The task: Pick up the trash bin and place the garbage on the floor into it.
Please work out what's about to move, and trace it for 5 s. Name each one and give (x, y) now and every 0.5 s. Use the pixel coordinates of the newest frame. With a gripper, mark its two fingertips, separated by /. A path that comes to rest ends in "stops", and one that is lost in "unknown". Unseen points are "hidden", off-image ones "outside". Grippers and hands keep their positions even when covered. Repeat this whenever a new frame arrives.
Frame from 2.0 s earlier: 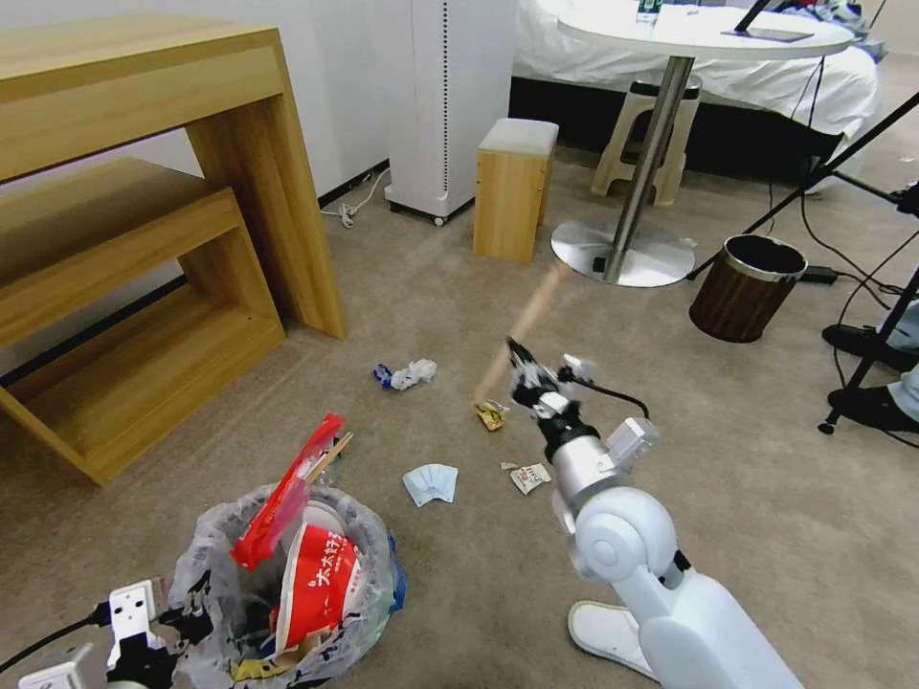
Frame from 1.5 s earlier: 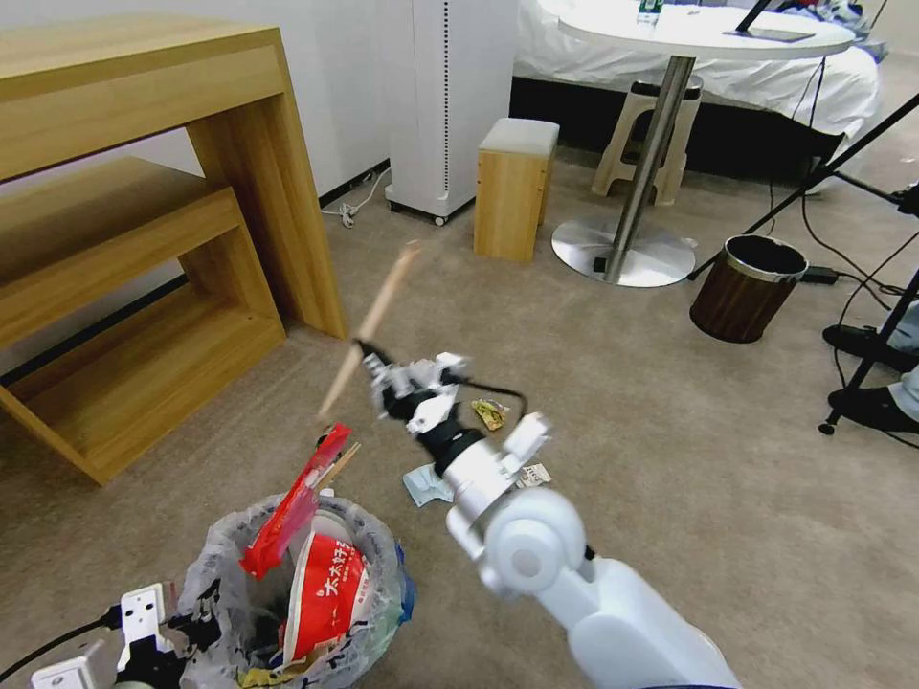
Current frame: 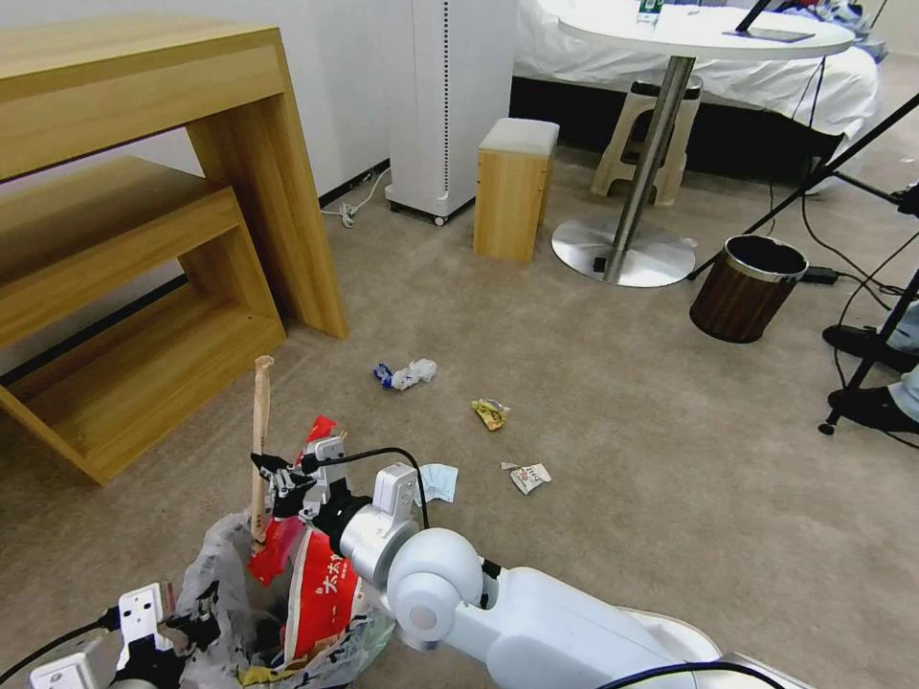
trash bin with plastic liner: (290, 606) (286, 602) (283, 599) (281, 594) (281, 589) (281, 583) (281, 579) (277, 578) (271, 578) stops
long tan stick: (260, 452) (257, 456) (254, 461) (251, 490) (249, 535) (247, 560) (248, 556) (245, 554) (238, 552) stops
red plastic wrapper: (292, 502) (287, 513) (282, 523) (276, 539) (270, 560) (265, 570) (265, 566) (261, 564) (253, 561) stops
robot's left gripper: (214, 587)/(216, 586) (210, 581)/(212, 580) (209, 578)/(210, 577) (208, 575)/(209, 575) (202, 574)/(204, 574) (203, 569)/(205, 569) (203, 562)/(204, 562) (200, 562)/(202, 562) (189, 558)/(190, 557) stops
robot's right gripper: (257, 458)/(256, 458) (267, 455)/(267, 455) (253, 470)/(252, 470) (254, 473)/(244, 478) (285, 438)/(234, 459) (457, 427)/(400, 430) (497, 505)/(442, 497) (527, 503)/(471, 496) (538, 530)/(481, 521) stops

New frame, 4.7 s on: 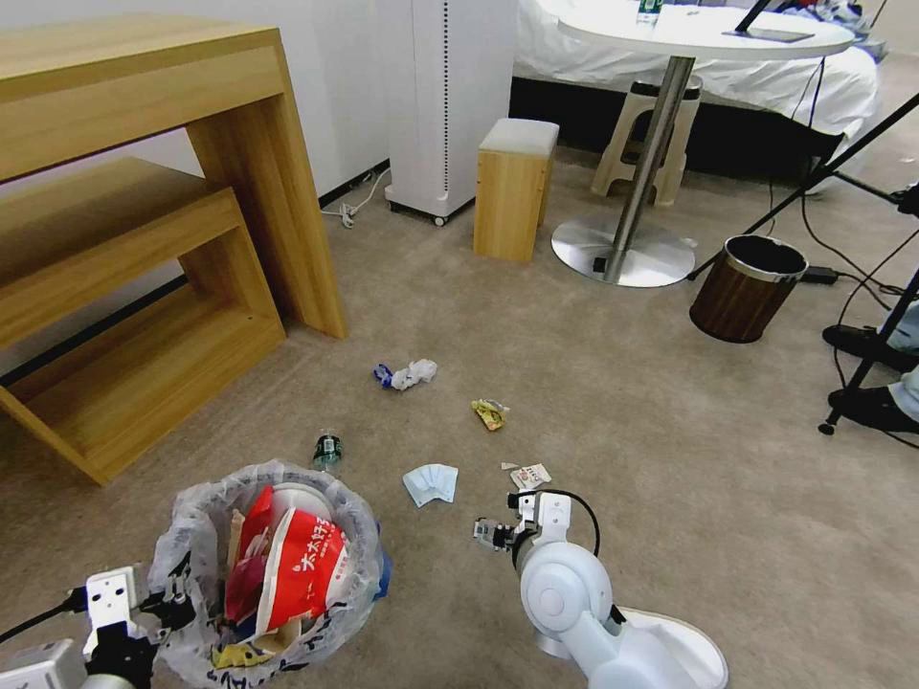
trash bin with plastic liner: (269, 574) (270, 578) (271, 582) (275, 583) (280, 582) (284, 580) (289, 585) (290, 588) (292, 589) (296, 591) (296, 595)
long tan stick: (234, 550) (235, 555) (237, 559) (243, 559) (248, 557) (253, 555) (259, 558) (261, 561) (264, 562) (266, 565) (266, 569)
red plastic wrapper: (250, 557) (249, 562) (250, 567) (256, 568) (261, 566) (266, 563) (271, 568) (273, 571) (275, 571) (278, 575) (278, 578)
white slipper: (648, 644) (643, 643) (622, 629) (573, 602) (550, 590) stops
robot's left gripper: (187, 555)/(188, 554) (183, 562)/(185, 561) (189, 566)/(190, 565) (191, 567)/(193, 567) (195, 564)/(197, 564) (203, 560)/(205, 560) (212, 559)/(213, 559) (212, 561)/(213, 561) (216, 563)/(217, 563) (220, 565)/(222, 565) (222, 571)/(224, 571)
robot's right gripper: (538, 528)/(482, 520) (537, 532)/(480, 523) (536, 534)/(479, 526) (533, 536)/(476, 529) (541, 538)/(484, 530) (605, 516)/(546, 516) (596, 481)/(542, 497) (575, 490)/(529, 524) (588, 518)/(546, 553) (578, 535)/(537, 566) (573, 563)/(531, 592)

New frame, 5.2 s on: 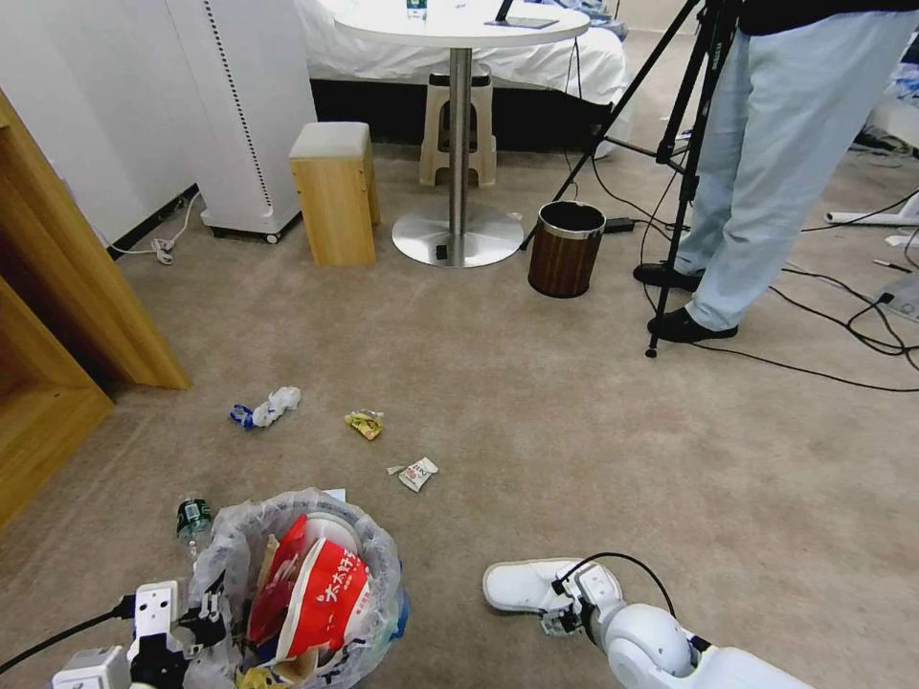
white slipper: (553, 587) (554, 589) (554, 589) (554, 589) (554, 589) (554, 589) (554, 589) (554, 589) (554, 589) (555, 580) (530, 532)
robot's right gripper: (580, 578)/(535, 605) (599, 582)/(553, 609) (613, 575)/(570, 607) (586, 540)/(569, 592) (585, 546)/(574, 600) (600, 553)/(593, 608) (600, 541)/(591, 593) (581, 545)/(571, 596) (579, 558)/(569, 602) (576, 570)/(572, 586) (571, 564)/(571, 564)

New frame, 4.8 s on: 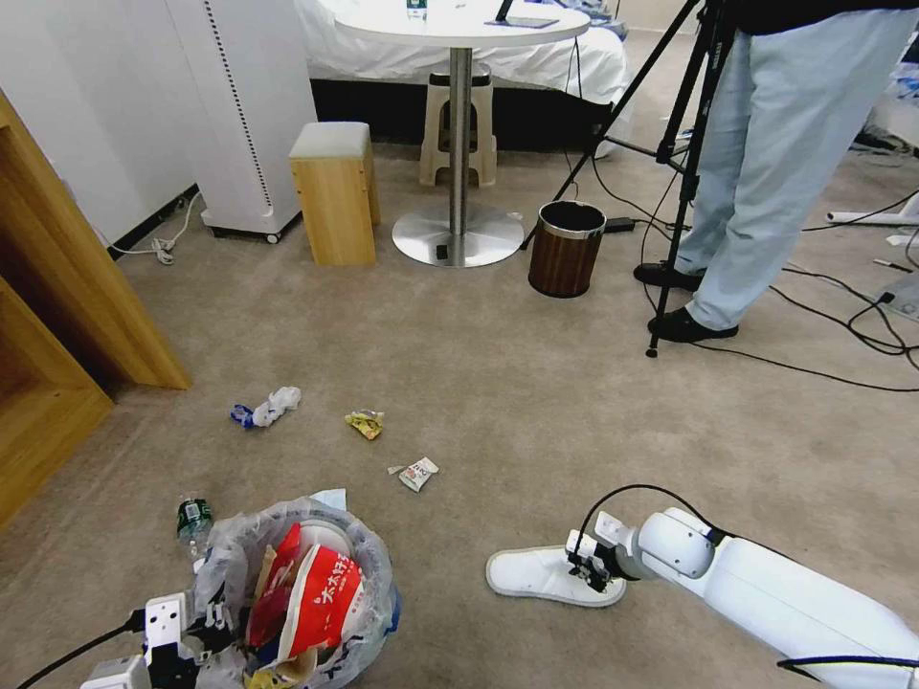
white slipper: (556, 576) (492, 466) (427, 392) (328, 401) (238, 455) (210, 510) (211, 525) (211, 537) (211, 544) (208, 543) (203, 534)
robot's left gripper: (221, 587)/(223, 587) (216, 589)/(217, 589) (225, 593)/(227, 593) (234, 591)/(235, 591) (233, 586)/(235, 585) (230, 586)/(231, 586) (229, 592)/(231, 592) (229, 588)/(231, 587) (228, 589)/(229, 589) (224, 587)/(225, 586) (208, 573)/(210, 573)
robot's right gripper: (572, 573)/(572, 574) (535, 488)/(535, 488) (449, 409)/(449, 409) (347, 413)/(347, 413) (248, 477)/(248, 477) (251, 528)/(251, 529) (255, 545)/(255, 545) (282, 544)/(278, 554) (298, 499)/(279, 539) (325, 421)/(294, 469) (466, 362)/(416, 375)

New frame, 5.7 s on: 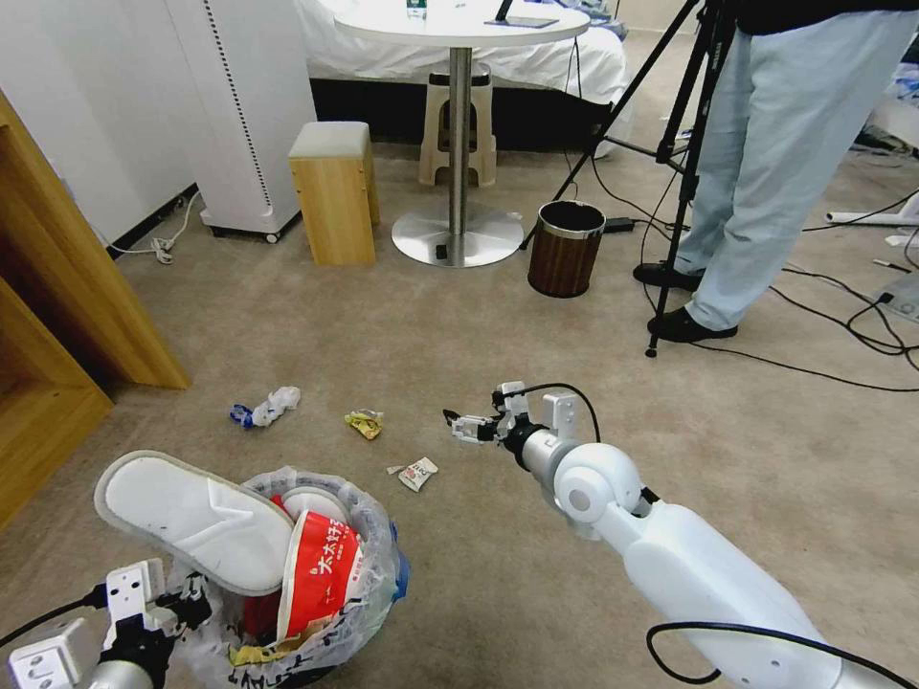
trash bin with plastic liner: (287, 580) (281, 575) (277, 574) (273, 570) (270, 565) (266, 567) (262, 569) (258, 566) (256, 551) (249, 540) (247, 533)
red plastic wrapper: (264, 574) (261, 569) (258, 568) (253, 563) (251, 557) hidden hidden hidden hidden hidden hidden
white slipper: (195, 521) (189, 517) (188, 519) (185, 513) (191, 512) (209, 525) (226, 538) (235, 542) (231, 527) (223, 517) (223, 511)
robot's left gripper: (206, 563)/(208, 563) (202, 560)/(203, 560) (200, 561)/(201, 560) (190, 557)/(192, 557) (192, 547)/(193, 547) (183, 543)/(185, 543) (194, 556)/(196, 555) (175, 547)/(176, 547) (177, 532)/(179, 532) (163, 521)/(165, 520) (161, 515)/(163, 514)
robot's right gripper: (495, 405)/(446, 412) (476, 409)/(427, 418) (464, 407)/(416, 418) (474, 402)/(426, 413) (482, 410)/(434, 421) (484, 415)/(436, 427) (475, 416)/(428, 430) (473, 416)/(426, 430) (484, 389)/(435, 401) (617, 307)/(551, 321) (654, 354)/(582, 364)

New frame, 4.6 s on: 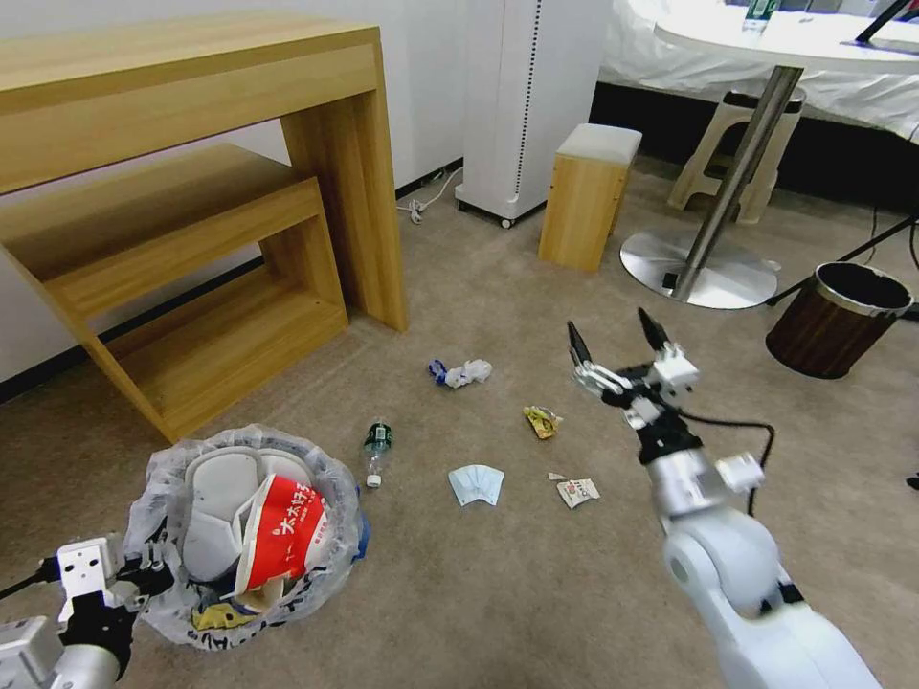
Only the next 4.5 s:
trash bin with plastic liner: (247, 538) (248, 533) (250, 536) (246, 537) (243, 537) (235, 535) (225, 534) (198, 531) (188, 536) (193, 542)
white slipper: (221, 515) (223, 512) (226, 514) (222, 515) (218, 515) (210, 514) (198, 514) (170, 512) (158, 519) (162, 526)
robot's left gripper: (162, 520)/(164, 519) (162, 513)/(164, 513) (167, 515)/(169, 515) (163, 518)/(164, 518) (160, 521)/(161, 520) (151, 522)/(153, 521) (141, 521)/(143, 520) (113, 519)/(115, 518) (92, 528)/(94, 527) (104, 539)/(106, 538)
robot's right gripper: (644, 316)/(574, 330) (648, 357)/(578, 367) (619, 373)/(554, 381) (598, 372)/(534, 385) (587, 375)/(524, 390) (559, 360)/(499, 381) (492, 386)/(442, 381) (452, 413)/(402, 406) (413, 453)/(363, 451) (445, 471)/(397, 470)

